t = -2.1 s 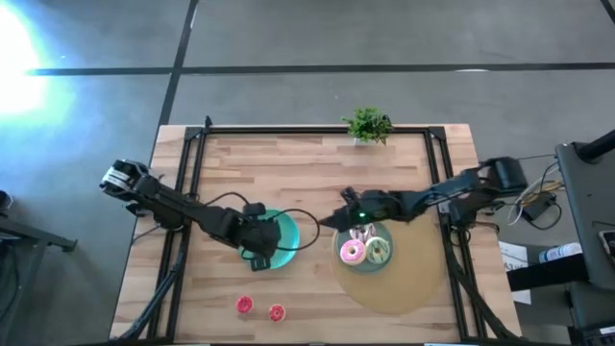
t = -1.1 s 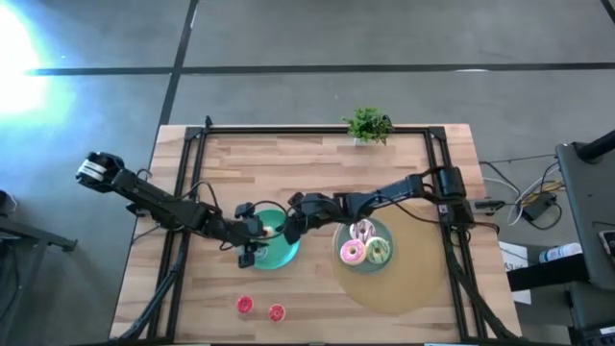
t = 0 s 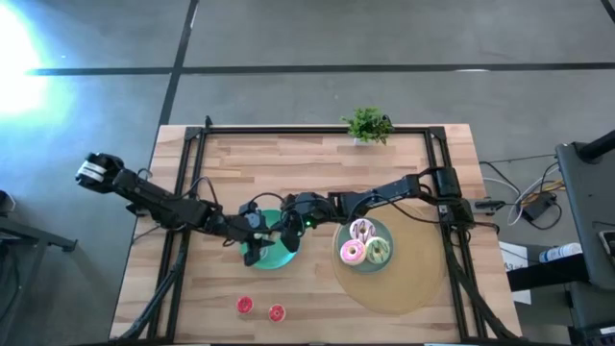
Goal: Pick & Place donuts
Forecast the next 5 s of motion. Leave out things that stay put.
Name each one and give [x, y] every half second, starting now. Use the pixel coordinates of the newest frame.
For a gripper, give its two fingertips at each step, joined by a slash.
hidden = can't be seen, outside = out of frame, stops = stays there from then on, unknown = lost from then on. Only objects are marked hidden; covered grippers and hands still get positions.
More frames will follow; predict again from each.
small red donut: [244, 305] [244, 305] [244, 305] [244, 305] [244, 305] [244, 305] [245, 304] [251, 296] [260, 271] [264, 248] [268, 224]
robot's left gripper: [275, 234]/[276, 241] [272, 232]/[273, 239] [263, 243]/[264, 250] [243, 272]/[243, 280] [242, 294]/[244, 302] [241, 299]/[244, 306] [242, 304]/[245, 311] [251, 301]/[251, 301] [269, 237]/[269, 237] [268, 214]/[269, 215] [269, 212]/[272, 216]
robot's right gripper: [271, 228]/[271, 228] [279, 231]/[279, 231] [282, 229]/[282, 229] [310, 236]/[310, 236] [323, 230]/[325, 226] [326, 240]/[329, 231] [327, 239]/[329, 229] [329, 226]/[331, 218] [343, 209]/[346, 203] stops

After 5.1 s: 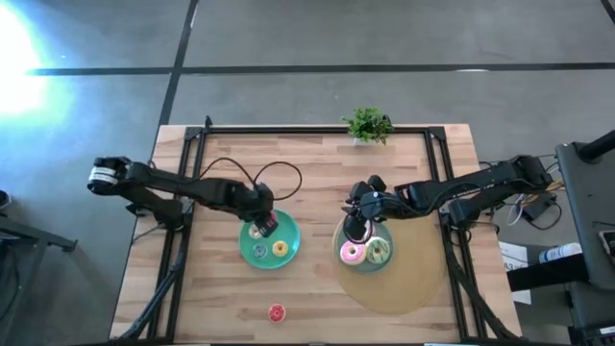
small red donut with pale rim: [277, 312] [277, 312] [276, 312] [276, 309] [280, 297] [285, 249] hidden hidden [284, 229] stops
robot's left gripper: [268, 213]/[272, 217] [271, 282]/[271, 289] [279, 307]/[279, 314] [277, 304]/[278, 311] [285, 302]/[285, 302] [290, 243]/[290, 243] [286, 225]/[286, 226] [283, 224]/[287, 229] [289, 225]/[292, 232] [283, 225]/[283, 231] [260, 213]/[258, 219]
robot's right gripper: [343, 208]/[346, 203] [344, 210]/[347, 205] [344, 213]/[346, 208] [344, 213]/[346, 208] [344, 213]/[346, 209] [345, 214]/[346, 210] [345, 219]/[347, 215] [345, 219]/[347, 215] [352, 209]/[353, 205] [383, 181]/[385, 177] [383, 181]/[385, 177]

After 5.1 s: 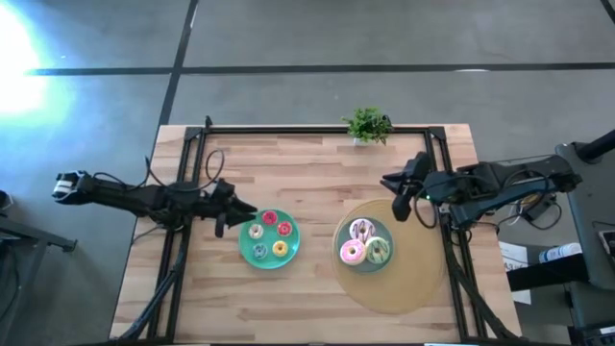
robot's left gripper: [255, 209]/[255, 214] [247, 215]/[245, 220] [248, 206]/[247, 211] [247, 206]/[247, 211] [241, 185]/[241, 190] [241, 188]/[242, 196] [242, 194]/[242, 201] stops
robot's right gripper: [382, 181]/[383, 178] [381, 178]/[383, 174] [381, 178]/[383, 174] [380, 178]/[383, 174] [381, 178]/[383, 174] [380, 178]/[383, 174] [380, 178]/[383, 174] [380, 178]/[383, 174] [379, 178]/[381, 173] [365, 180]/[367, 177] [372, 189]/[373, 185]

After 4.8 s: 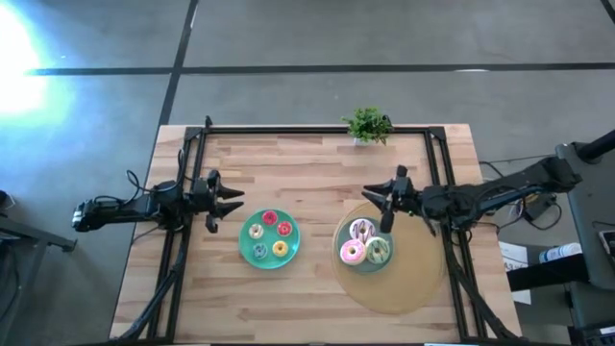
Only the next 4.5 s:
robot's right gripper: [362, 191]/[363, 187] [386, 185]/[387, 182] [391, 192]/[391, 188] [390, 198]/[390, 194] [390, 204]/[390, 199] stops

